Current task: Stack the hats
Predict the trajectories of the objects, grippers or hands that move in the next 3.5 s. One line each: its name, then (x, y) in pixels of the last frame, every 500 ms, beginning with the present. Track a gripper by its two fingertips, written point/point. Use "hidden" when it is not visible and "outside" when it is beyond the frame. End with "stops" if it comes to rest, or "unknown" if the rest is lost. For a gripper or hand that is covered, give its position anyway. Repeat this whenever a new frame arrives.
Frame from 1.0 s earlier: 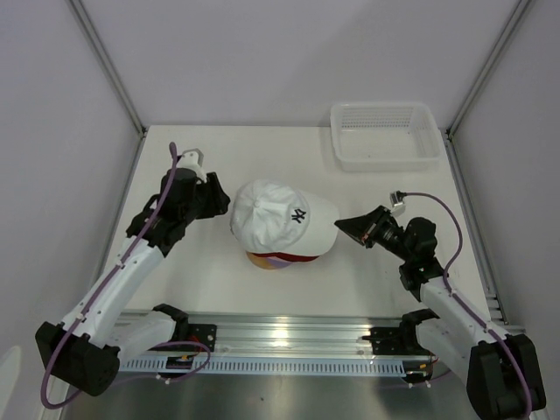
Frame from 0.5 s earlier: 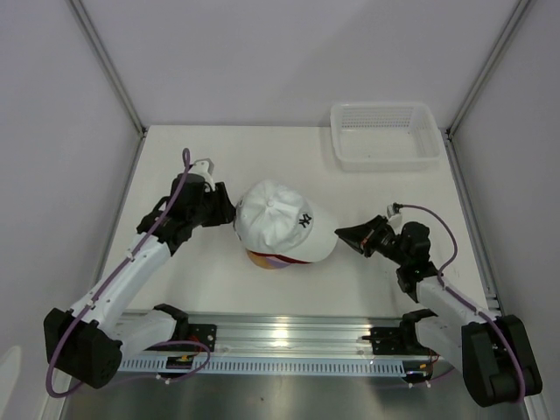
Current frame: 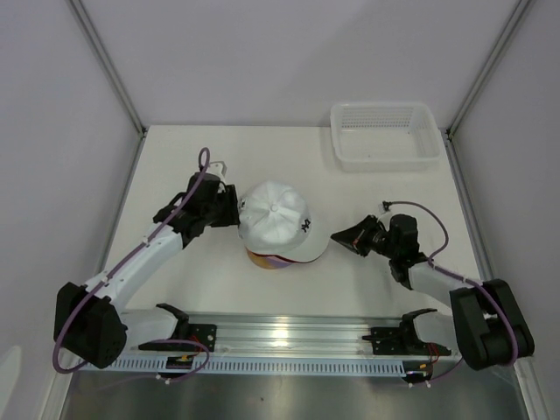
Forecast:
robot's left gripper: (227, 216)/(241, 215) (224, 215)/(238, 214) (209, 208)/(230, 207) (215, 203)/(235, 203) (223, 210)/(241, 210) (222, 221)/(240, 220) (192, 180)/(224, 178) (175, 181)/(206, 182)
robot's right gripper: (333, 235)/(333, 235) (329, 254)/(329, 254) (332, 191)/(342, 191) (303, 207)/(314, 207) (297, 205)/(309, 205) (298, 198)/(319, 197) (354, 127)/(382, 131) (373, 147)/(404, 150)

